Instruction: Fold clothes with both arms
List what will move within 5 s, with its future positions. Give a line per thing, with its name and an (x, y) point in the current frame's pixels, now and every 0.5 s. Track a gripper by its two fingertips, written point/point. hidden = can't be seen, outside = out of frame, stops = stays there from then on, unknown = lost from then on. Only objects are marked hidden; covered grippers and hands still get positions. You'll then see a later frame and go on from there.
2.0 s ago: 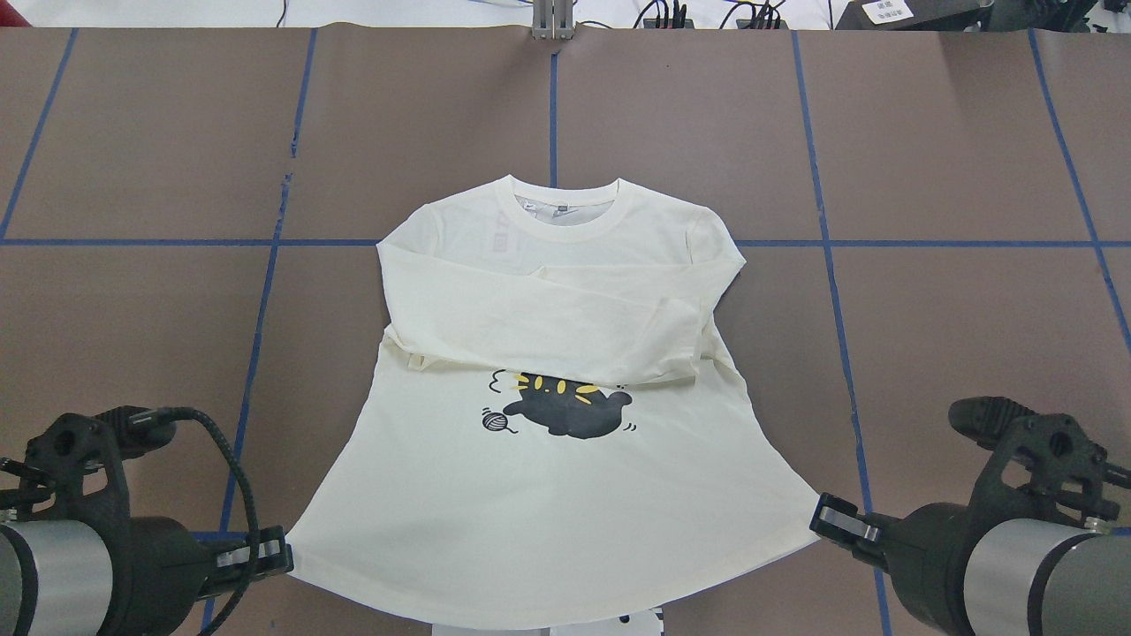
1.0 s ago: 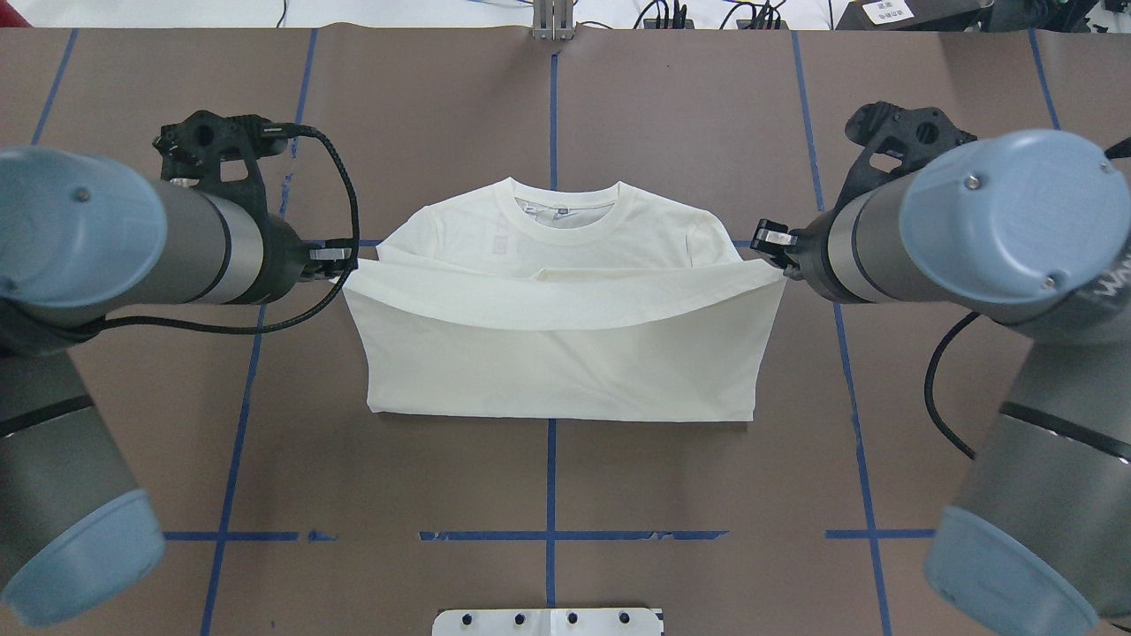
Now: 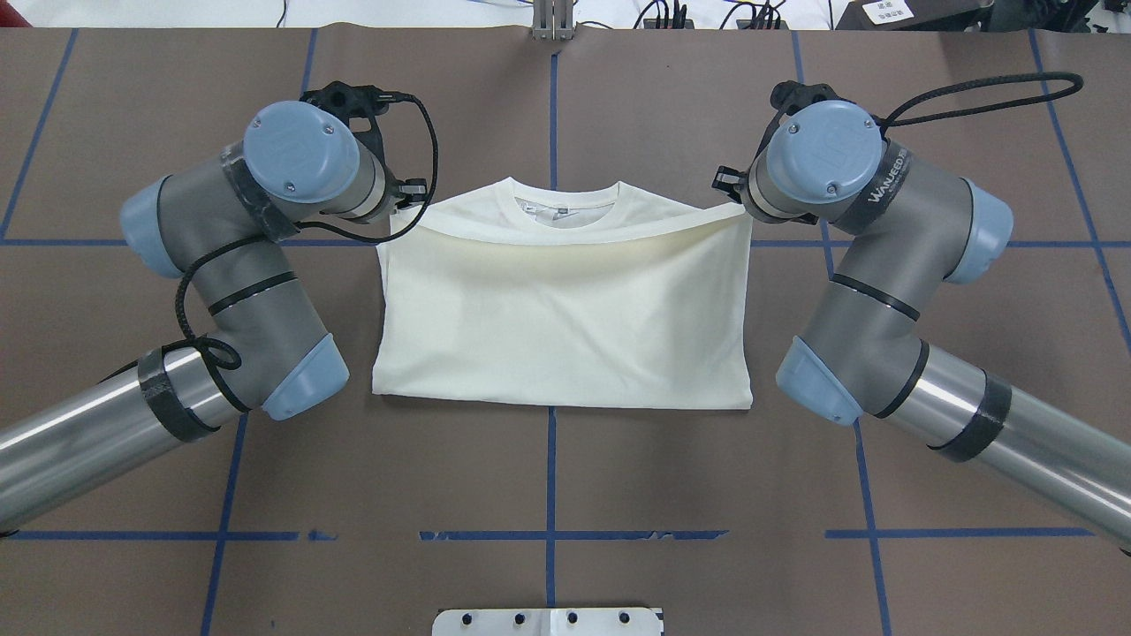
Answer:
cream long-sleeve shirt: (562, 302) (562, 302) (562, 302) (562, 302) (562, 302) (562, 302) (548, 298) (495, 284) (443, 270) (427, 250) (412, 230)
robot's left gripper: (390, 208)/(391, 208) (388, 211)/(390, 211) (362, 224)/(410, 227) (350, 324)/(411, 324) (380, 367)/(411, 365) (380, 376)/(407, 374) (365, 368)/(366, 368) (282, 245)/(283, 245) (301, 111)/(302, 111) (288, 81)/(312, 84) (253, 86)/(313, 97)
robot's right gripper: (750, 208)/(751, 208) (734, 211)/(736, 212) (702, 193)/(750, 204) (698, 189)/(762, 202) (699, 187)/(763, 200) (701, 185)/(765, 198) (701, 185)/(765, 198) (701, 185)/(765, 197) (695, 180)/(760, 193) (681, 186)/(746, 200) (599, 190)/(652, 212)

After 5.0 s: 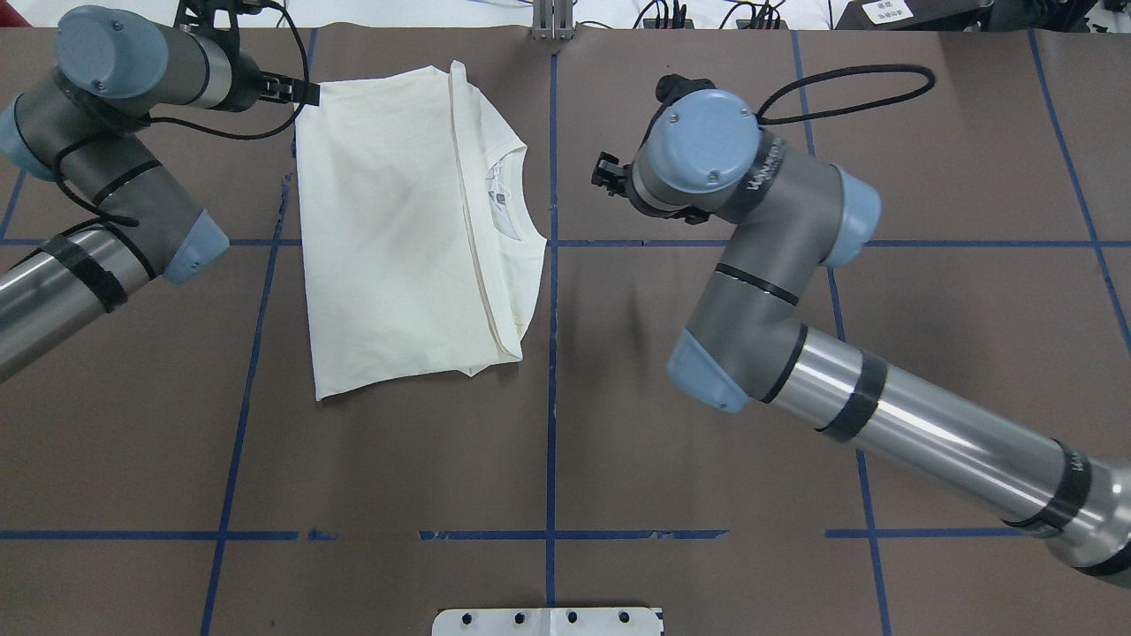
cream long-sleeve shirt: (412, 230) (412, 230) (412, 230) (412, 230) (412, 230) (412, 230) (412, 230) (452, 248) (528, 284) (557, 298) (560, 300)
robot's right gripper: (597, 190)/(650, 212) (529, 200)/(564, 216) (522, 219)/(554, 232) (523, 229)/(554, 242) (521, 234)/(551, 246) (521, 242)/(548, 253) (531, 248)/(533, 248) (558, 259)/(559, 260) (664, 319)/(666, 319) (675, 352)/(695, 358) (638, 398)/(706, 394)

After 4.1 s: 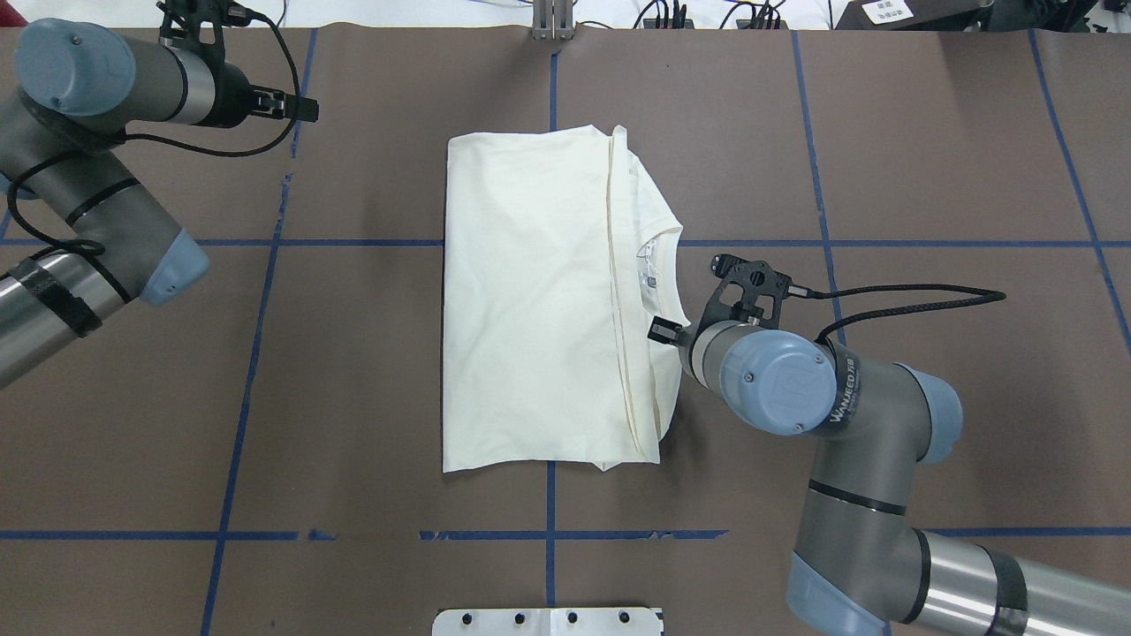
cream long-sleeve shirt: (555, 297) (558, 299) (560, 301) (562, 302) (562, 302) (562, 302) (562, 302) (564, 303) (575, 306) stops
robot's right gripper: (680, 334)/(682, 335) (663, 357)/(701, 365) (633, 421)/(702, 409) (641, 464)/(704, 440) (649, 466)/(680, 453) (647, 468)/(673, 457) (653, 460)/(655, 460) (662, 448)/(663, 448) (698, 455)/(705, 454) (662, 459)/(720, 454) (636, 380)/(707, 374)

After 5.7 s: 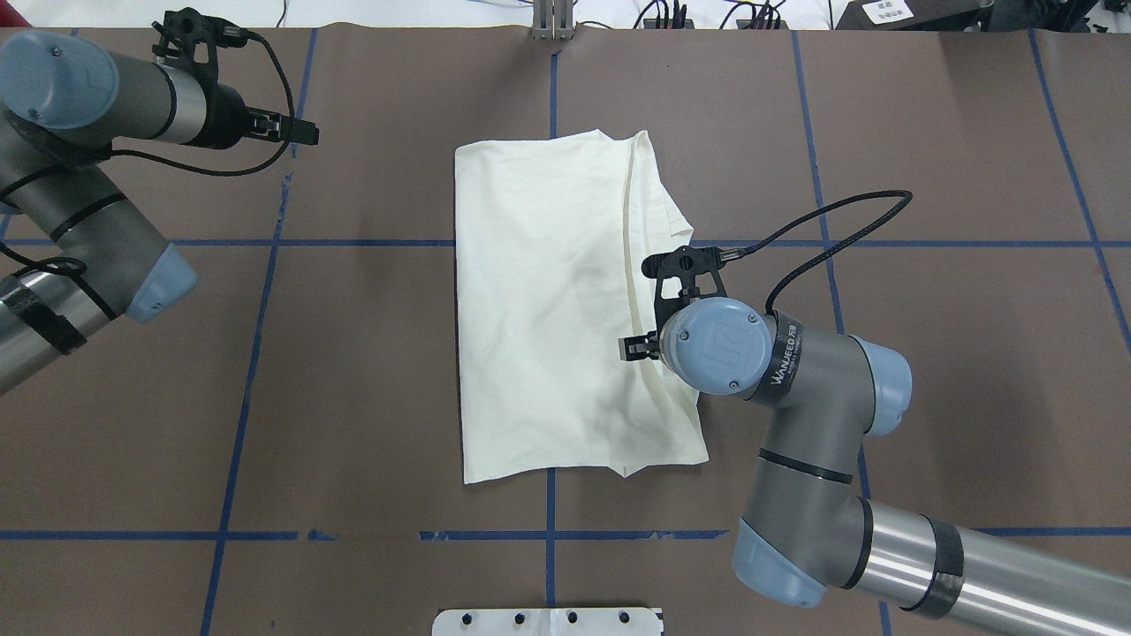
robot's left gripper: (259, 124)/(315, 135) (260, 126)/(317, 138) (264, 129)/(320, 140) (278, 135)/(335, 142) (317, 219)/(372, 215) (357, 343)/(406, 317) (416, 417)/(443, 392) (442, 441)/(471, 417) (459, 464)/(493, 440) (463, 476)/(497, 452) (462, 477)/(497, 455)
robot's right gripper: (643, 345)/(709, 336) (645, 352)/(709, 343) (680, 343)/(743, 327) (717, 325)/(782, 307) (689, 311)/(757, 309) (702, 295)/(762, 318) (705, 287)/(763, 316) stops

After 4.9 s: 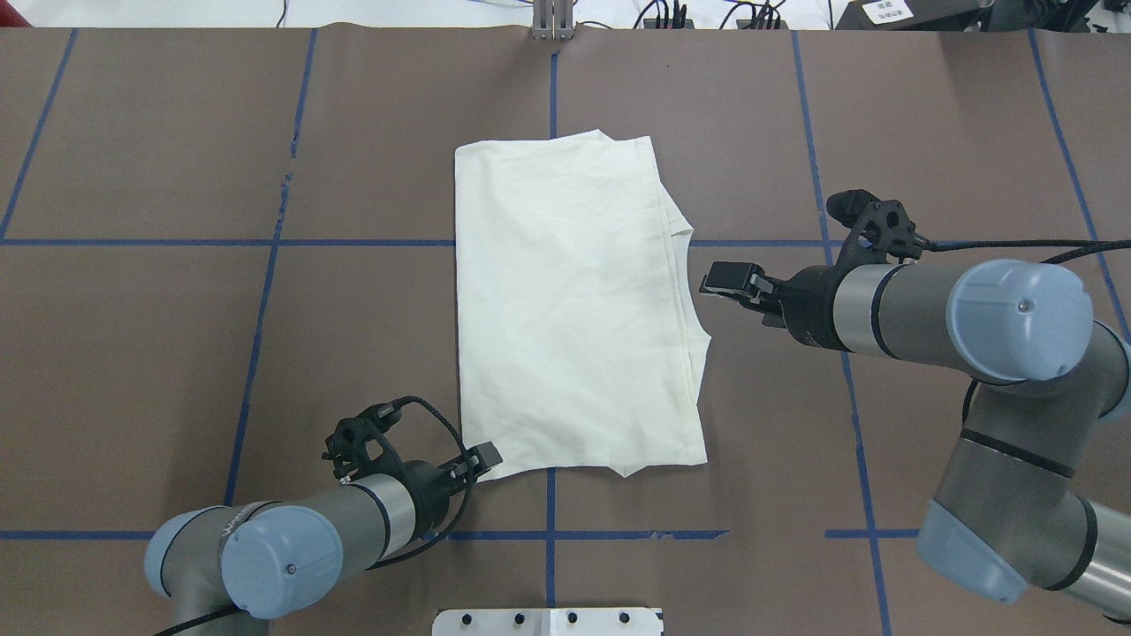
robot's left gripper: (461, 476)/(497, 454) (462, 477)/(497, 456) (468, 473)/(494, 458) (480, 466)/(486, 462) (485, 464)/(487, 463) (488, 461)/(489, 461) stops
robot's right gripper: (704, 285)/(762, 314) (703, 285)/(761, 314) (701, 285)/(759, 314) (701, 285)/(758, 314) (673, 297)/(726, 334) (631, 350)/(679, 390) (633, 404)/(681, 445) (642, 421)/(688, 461) (640, 424)/(686, 463) (637, 422)/(681, 460) (635, 418)/(672, 452)

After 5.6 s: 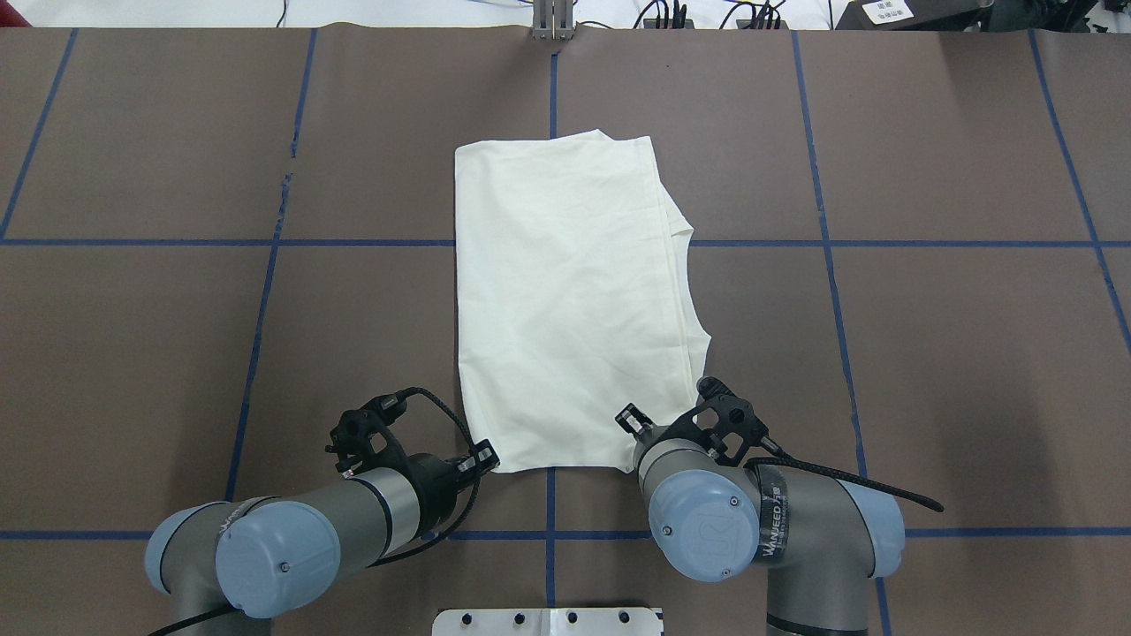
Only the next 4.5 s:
cream long-sleeve shirt: (576, 307) (574, 321) (567, 349) (556, 388) (551, 375) (553, 369) (557, 360) (559, 354) stops
robot's left gripper: (491, 458)/(493, 456) (492, 460)/(494, 459) (452, 482)/(454, 480) (445, 474)/(447, 473) (450, 386)/(452, 385) (458, 326)/(461, 325) (456, 285)/(458, 284) (463, 270)/(465, 269) stops
robot's right gripper: (650, 430)/(652, 432) (638, 422)/(640, 424) (649, 478)/(651, 480) (660, 469)/(663, 471) (645, 381)/(647, 384) (634, 325)/(636, 327) (629, 301)/(631, 303) (619, 283)/(621, 285) (624, 279)/(627, 281) (624, 274)/(637, 284)

